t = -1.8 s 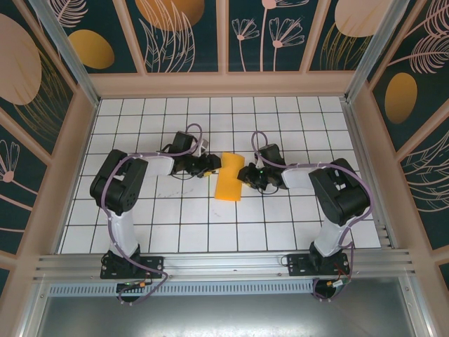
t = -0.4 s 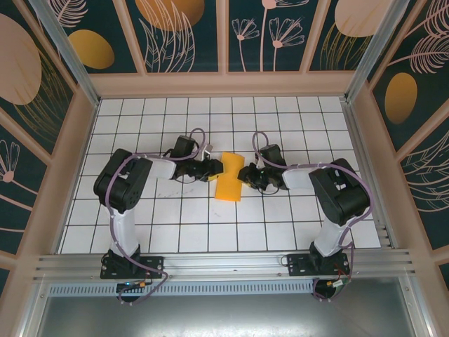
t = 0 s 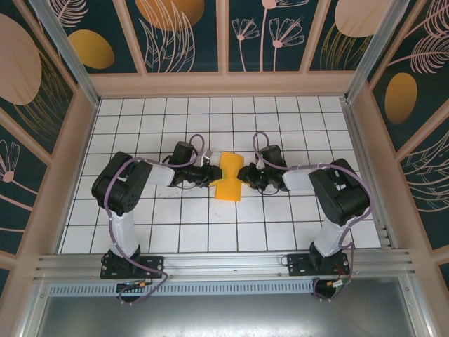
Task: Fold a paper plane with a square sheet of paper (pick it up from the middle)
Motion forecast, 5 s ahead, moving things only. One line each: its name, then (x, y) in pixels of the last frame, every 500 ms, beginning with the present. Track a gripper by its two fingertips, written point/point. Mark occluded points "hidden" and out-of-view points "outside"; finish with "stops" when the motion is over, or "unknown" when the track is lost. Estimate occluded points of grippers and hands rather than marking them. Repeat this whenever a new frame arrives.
orange folded paper sheet: (229, 177) (229, 174) (208, 140) (218, 167) (222, 182) stops
robot's left gripper: (223, 180)/(225, 178) (223, 176)/(223, 176) (205, 143)/(205, 143) (218, 173)/(218, 173) (223, 183)/(223, 183) (218, 186)/(222, 185) (218, 182)/(218, 182) (218, 181)/(218, 181) (217, 181)/(219, 180) (188, 169)/(197, 165) (206, 188)/(208, 188)
robot's right gripper: (238, 177)/(242, 180) (243, 167)/(249, 171) (252, 166)/(258, 170) (255, 167)/(261, 172) (243, 169)/(250, 172) (228, 185)/(236, 184) (204, 202)/(218, 197) (210, 201)/(220, 197) (215, 199)/(216, 199) (222, 193)/(223, 193) (217, 191)/(217, 191)

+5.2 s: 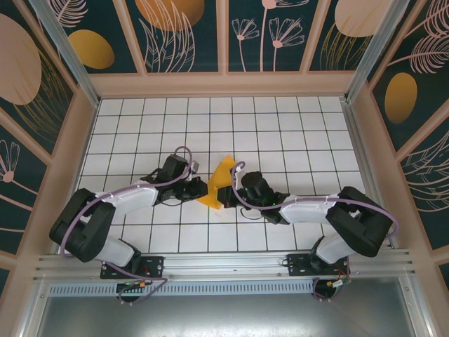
robot's right gripper: (217, 192)/(217, 192) (217, 194)/(217, 194) (224, 195)/(224, 195) (221, 192)/(221, 192) (223, 191)/(223, 191) stops

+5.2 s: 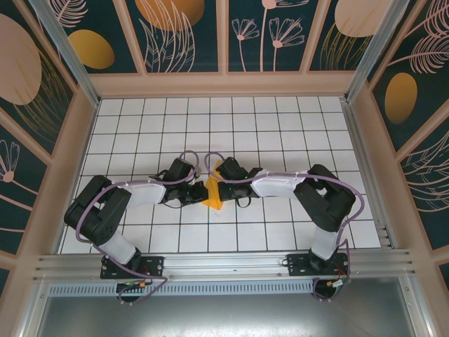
robot's left gripper: (207, 197)/(208, 197) (209, 182)/(209, 182) (216, 179)/(216, 179) (217, 183)/(217, 183) (215, 187)/(215, 187) stops
robot's right gripper: (225, 192)/(226, 192) (225, 192)/(226, 192) (225, 192)/(226, 192) (225, 192)/(226, 192) (225, 192)/(226, 191) (220, 184)/(223, 185) (214, 195)/(214, 195) (216, 200)/(216, 200) (215, 198)/(215, 198) (213, 197)/(213, 197) (217, 203)/(217, 203)

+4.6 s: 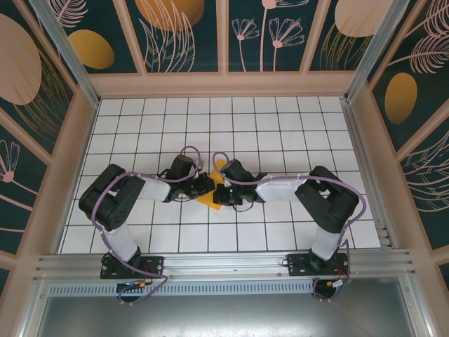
robot's right gripper: (215, 200)/(215, 200) (217, 204)/(218, 204) (219, 208)/(219, 208) (217, 203)/(218, 203) (217, 205)/(217, 205) (223, 212)/(224, 213) (213, 197)/(213, 197) (218, 202)/(219, 202) (215, 199)/(216, 199) (215, 203)/(216, 203) (215, 203)/(216, 203)

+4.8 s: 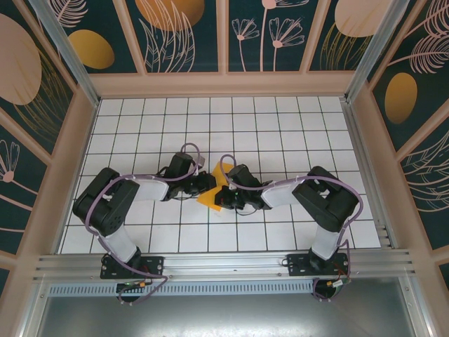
robot's left gripper: (215, 185)/(217, 184) (217, 187)/(218, 187) (213, 181)/(214, 181) (209, 177)/(210, 177) (207, 167)/(208, 166) (214, 181)/(215, 180) stops
robot's right gripper: (215, 203)/(216, 203) (216, 202)/(216, 203) (216, 203)/(216, 203) (216, 203)/(216, 203) (215, 203)/(216, 203) (215, 203)/(216, 203) (214, 201)/(215, 201) (214, 204)/(215, 204) (221, 210)/(222, 210) (213, 201)/(214, 201) (214, 201)/(215, 202)

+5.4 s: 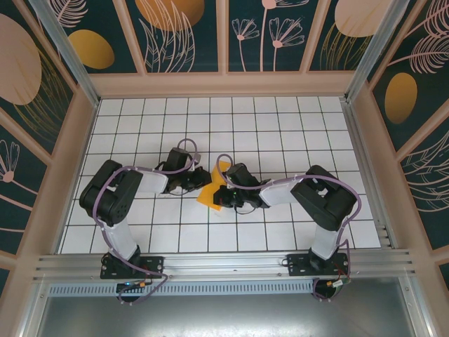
robot's left gripper: (211, 181)/(212, 180) (208, 176)/(210, 175) (209, 176)/(212, 175) (213, 186)/(215, 185) (213, 188)/(215, 187) (213, 184)/(213, 184) (214, 193)/(214, 193) (215, 193)/(216, 193) (215, 194)/(216, 194) (215, 193)/(216, 192) (213, 185)/(214, 184)
robot's right gripper: (214, 202)/(215, 202) (214, 202)/(215, 202) (221, 211)/(222, 211) (228, 199)/(236, 202) (223, 200)/(231, 203) (224, 198)/(232, 201) (224, 197)/(232, 201) (224, 198)/(232, 202) (223, 198)/(231, 202) (224, 198)/(230, 201) (224, 198)/(226, 198)

